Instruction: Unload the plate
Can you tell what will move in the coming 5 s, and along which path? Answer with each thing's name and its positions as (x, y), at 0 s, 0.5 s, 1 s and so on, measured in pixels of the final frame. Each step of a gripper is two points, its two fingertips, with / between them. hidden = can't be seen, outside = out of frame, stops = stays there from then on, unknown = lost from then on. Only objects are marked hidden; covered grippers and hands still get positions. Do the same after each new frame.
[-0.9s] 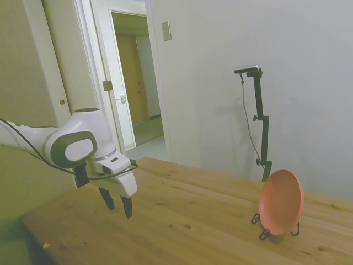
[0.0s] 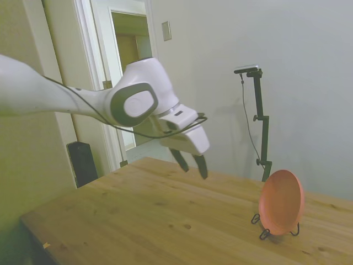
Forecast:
orange plate: (281, 203) (281, 203) (281, 203) (281, 203) (281, 203) (281, 203) (281, 203) (281, 203) (249, 183) (218, 162) (176, 181)
gripper: (199, 178)/(182, 171) (239, 164)/(218, 160) (294, 166)/(266, 165) (305, 171)/(276, 171) (314, 177)/(284, 180) (318, 182)/(288, 186) (316, 184)/(291, 189) (310, 184)/(296, 187) (297, 180)/(296, 180) (246, 148)/(246, 148) (197, 184)/(197, 184)

